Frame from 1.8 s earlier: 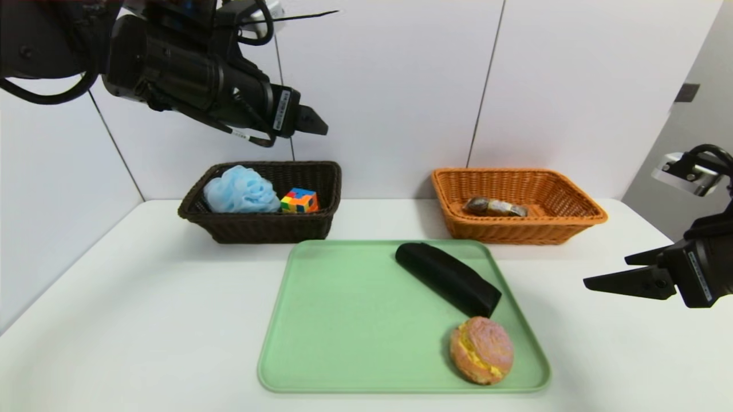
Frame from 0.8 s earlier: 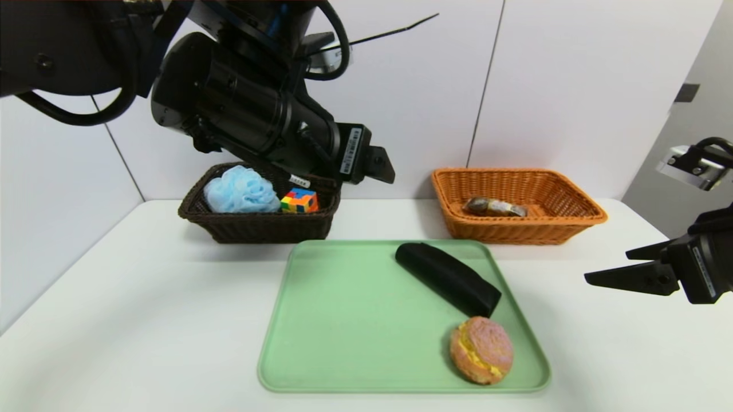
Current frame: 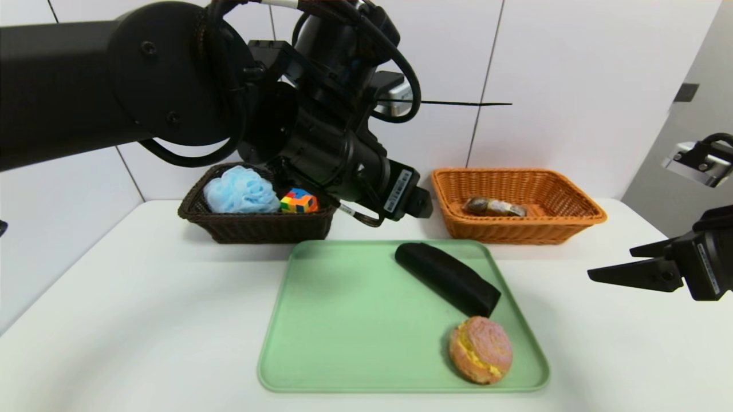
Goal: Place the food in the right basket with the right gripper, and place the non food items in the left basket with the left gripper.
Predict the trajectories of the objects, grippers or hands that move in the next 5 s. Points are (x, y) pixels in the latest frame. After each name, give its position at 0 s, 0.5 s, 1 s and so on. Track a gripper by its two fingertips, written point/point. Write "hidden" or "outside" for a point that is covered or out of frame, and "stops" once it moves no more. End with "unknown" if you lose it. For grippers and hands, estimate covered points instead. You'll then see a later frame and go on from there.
cream puff bun: (481, 350) (481, 350) (481, 350) (481, 350) (481, 350) (487, 338) (507, 306) (528, 274) (538, 220) (523, 171) (515, 172)
robot's left gripper: (366, 181)/(427, 207) (354, 199)/(415, 229) (330, 200)/(391, 231) stops
robot's right gripper: (595, 277)/(633, 254) (585, 298)/(618, 269) (540, 332)/(570, 296) (494, 367)/(529, 324) (477, 378)/(514, 335) (469, 380)/(506, 338) (481, 368)/(499, 349) (511, 336)/(527, 319) (538, 233)/(557, 223) (513, 180)/(533, 175) (508, 182)/(527, 179)

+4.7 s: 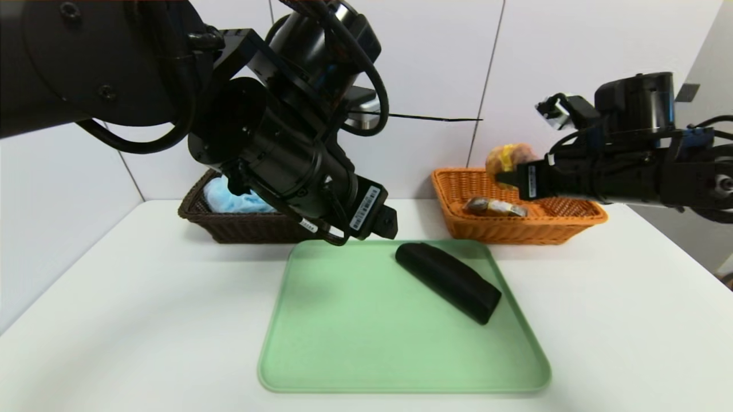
cream puff bun: (512, 167) (517, 176) (517, 179) (506, 199) (499, 193) stops
robot's left gripper: (331, 200)/(393, 230) (330, 203)/(392, 233) (330, 203)/(392, 233) (329, 202)/(391, 232) (327, 198)/(391, 228) (342, 187)/(404, 219) (398, 179)/(449, 219) (431, 201)/(464, 252) (449, 222)/(476, 271) (451, 243)/(475, 290) (460, 248)/(483, 296)
robot's right gripper: (506, 178)/(525, 174) (511, 185)/(529, 183) (506, 186)/(535, 183) (502, 189)/(539, 185) (507, 182)/(549, 178) (544, 198)/(591, 194) (599, 254)/(648, 245) (629, 288)/(677, 273) (638, 304)/(684, 287) (636, 314)/(682, 296) (638, 327)/(684, 308)

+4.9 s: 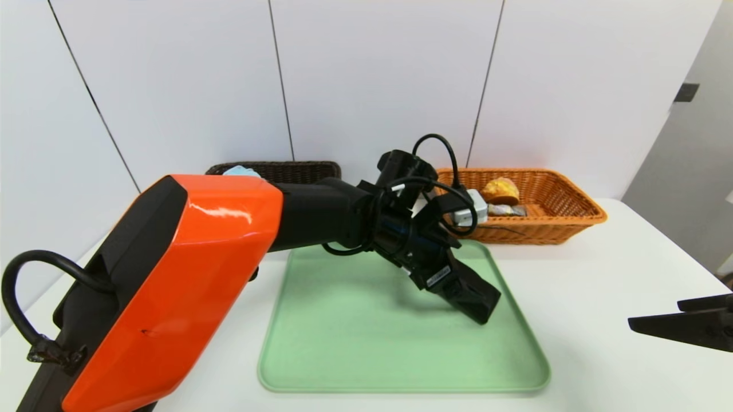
black glasses case: (449, 280) (449, 280) (448, 280) (448, 280) (447, 280) (447, 279) (451, 280) (455, 280) (456, 280) (420, 231) (376, 182)
robot's left gripper: (459, 246)/(483, 294) (464, 255)/(485, 303) (467, 259)/(488, 307) (465, 260)/(487, 307) (458, 259)/(484, 303) (455, 260)/(480, 303) (460, 269)/(474, 292) (464, 265)/(472, 278) (468, 259)/(473, 268) (468, 234)/(474, 242) (390, 160)/(396, 165)
robot's right gripper: (637, 325)/(683, 307) (637, 332)/(683, 313) (635, 334)/(681, 315) (634, 335)/(678, 316) (633, 340)/(676, 321) (633, 343)/(677, 324) (633, 343)/(677, 323) (635, 343)/(679, 324) (637, 343)/(681, 323) (639, 347)/(684, 327) (642, 347)/(688, 328)

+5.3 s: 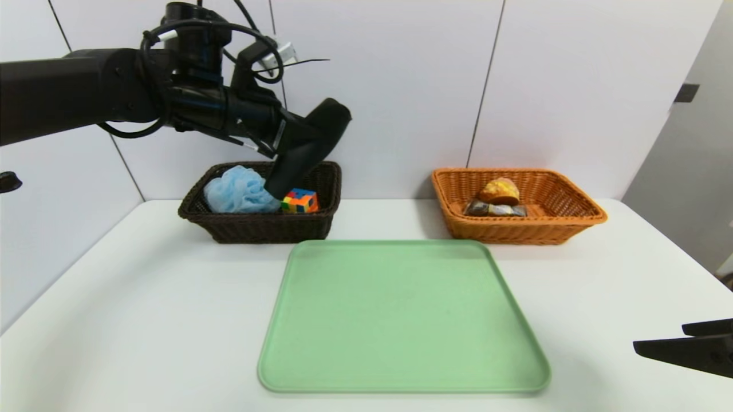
black glasses case: (308, 149) (277, 154) (282, 167) (288, 181) (290, 189) stops
robot's left gripper: (320, 129)/(324, 133) (285, 133)/(289, 138) (291, 151)/(295, 156) (285, 143)/(301, 163) (267, 110)/(293, 136) (220, 122)/(261, 126) (119, 200)/(181, 195) outside/(68, 271) outside outside outside
robot's right gripper: (643, 349)/(688, 330) (643, 351)/(688, 332) (640, 347)/(685, 329) (639, 348)/(684, 329) (643, 347)/(687, 328) (656, 340)/(700, 317) (707, 315)/outside outside outside outside outside

